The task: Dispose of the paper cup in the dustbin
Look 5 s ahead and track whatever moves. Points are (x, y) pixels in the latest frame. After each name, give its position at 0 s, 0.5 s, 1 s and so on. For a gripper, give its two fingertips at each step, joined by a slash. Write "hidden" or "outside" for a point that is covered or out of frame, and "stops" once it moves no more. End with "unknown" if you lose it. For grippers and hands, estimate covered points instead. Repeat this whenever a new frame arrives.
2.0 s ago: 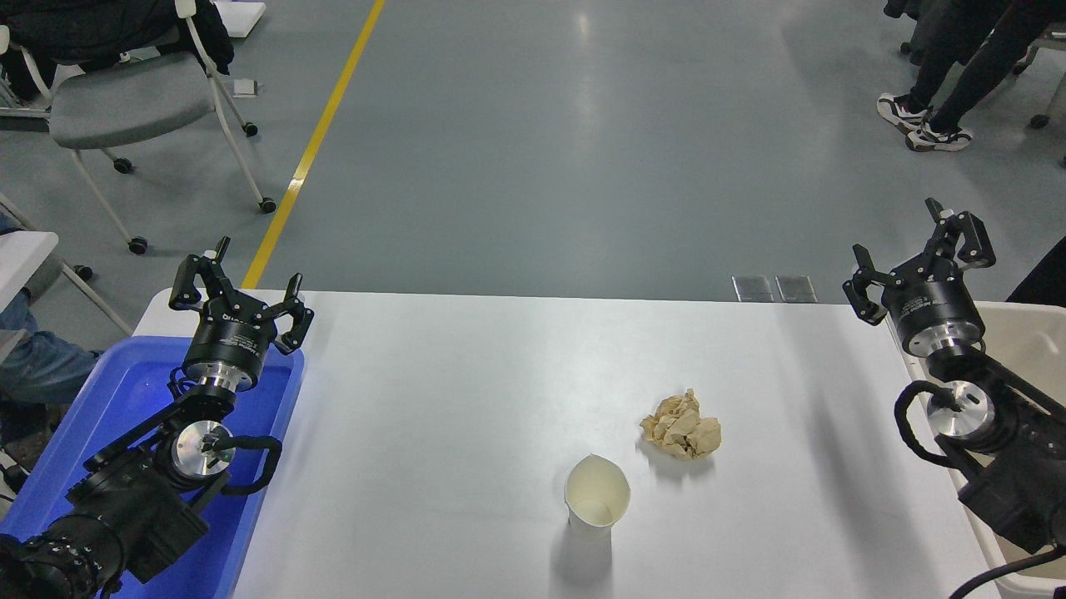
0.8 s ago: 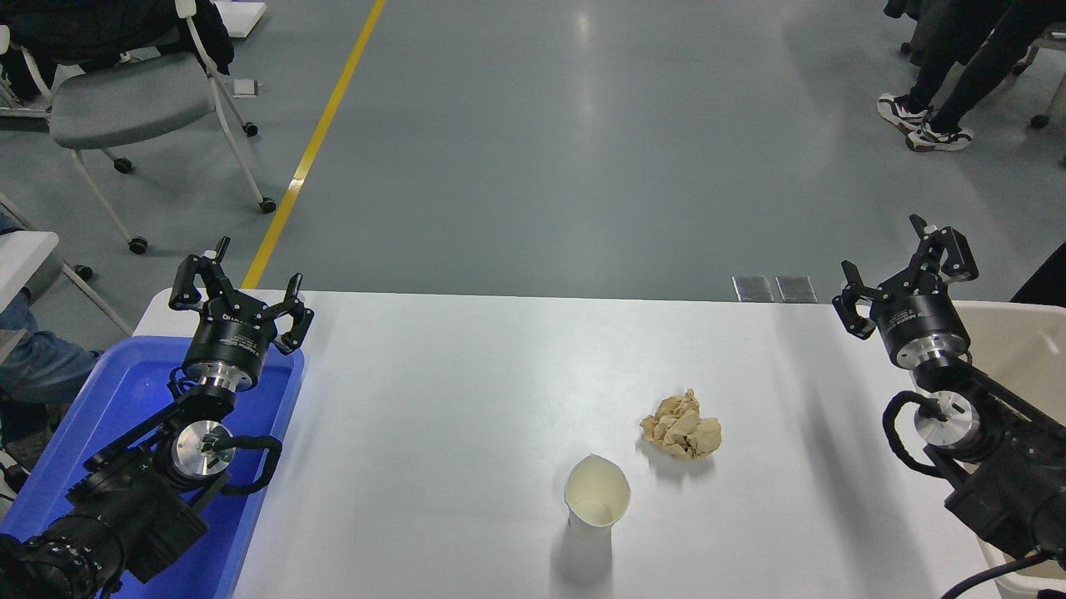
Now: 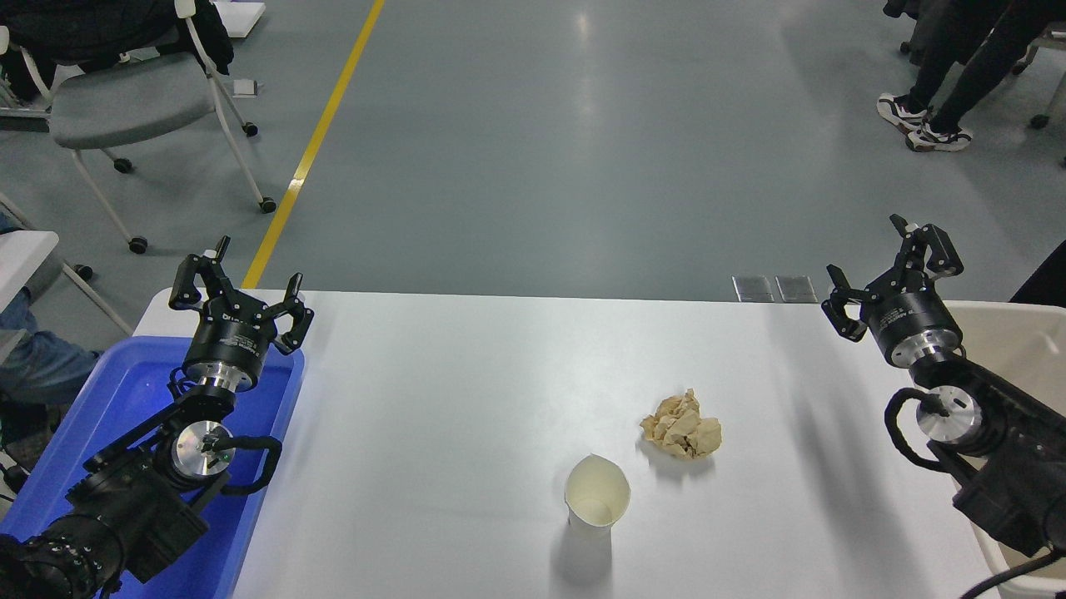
white paper cup: (596, 494) (596, 494) (596, 494) (596, 494) (596, 494) (596, 494) (596, 494) (597, 493) (603, 487) (609, 461) (616, 379)
robot's right gripper: (897, 213)/(838, 259) (834, 214)/(798, 275) (730, 268)/(744, 321) (657, 334)/(703, 352) (610, 424)/(664, 408) (600, 477)/(651, 443) (592, 482)/(641, 448) (616, 475)/(616, 475) (614, 478)/(614, 478) (615, 455)/(615, 455) (621, 364)/(621, 364)

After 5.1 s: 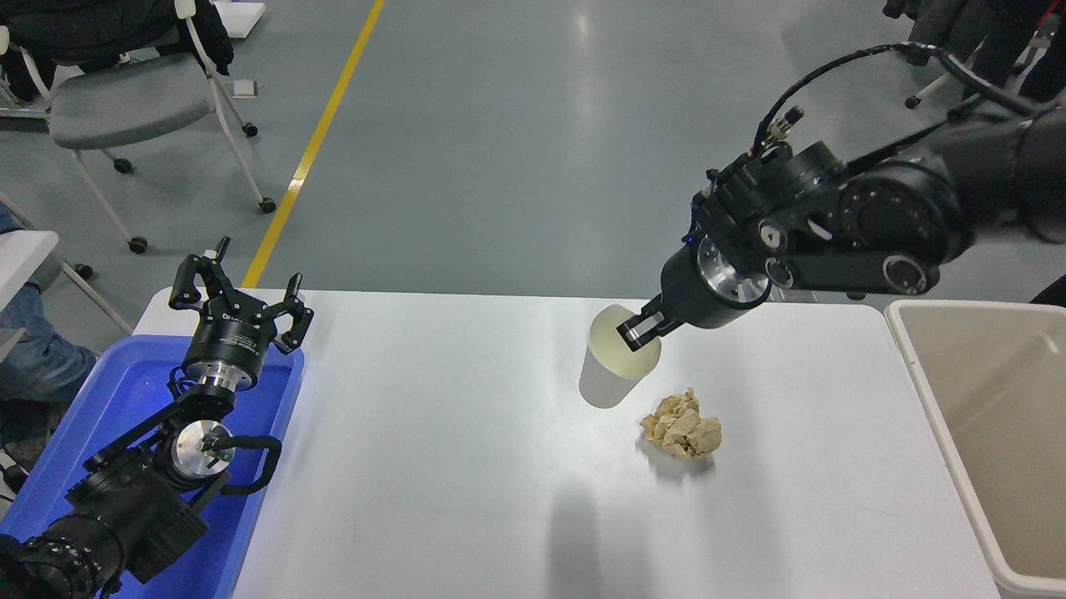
white paper cup: (618, 356) (626, 326) (728, 265) (878, 244) (1022, 293) (1056, 352) hidden (1064, 410) (1063, 416) (1059, 426) hidden
robot's right gripper: (624, 345)/(624, 345) (635, 312)/(635, 312) (730, 254)/(730, 254) (897, 232)/(897, 232) outside outside outside outside outside outside outside

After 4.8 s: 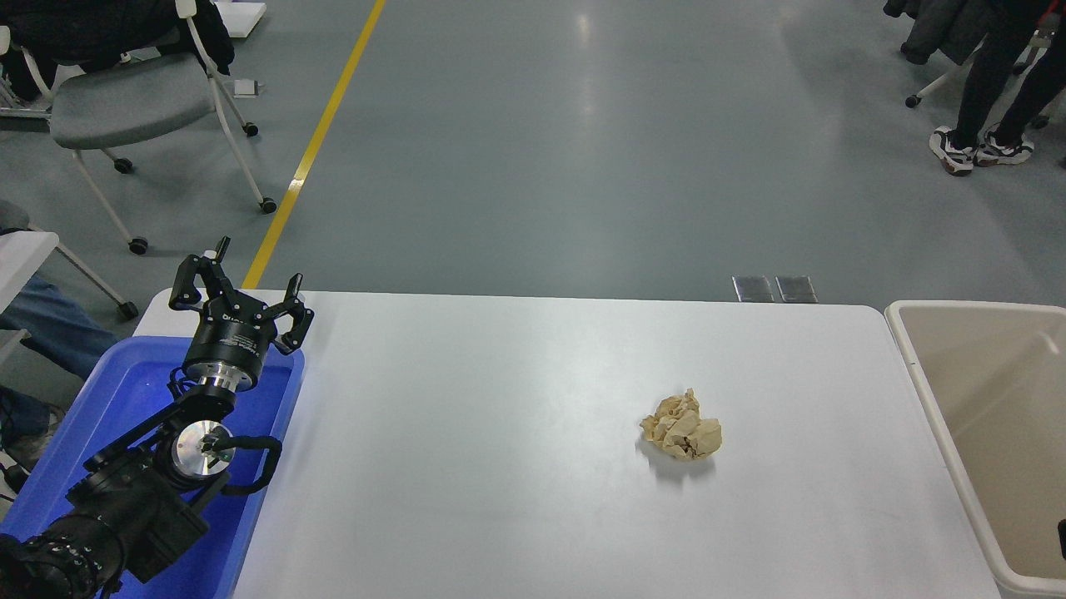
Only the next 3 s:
robot's right gripper: outside outside outside (1020, 170)/(948, 227) (923, 208)/(861, 255) (899, 217)/(840, 262) (876, 225)/(824, 273)

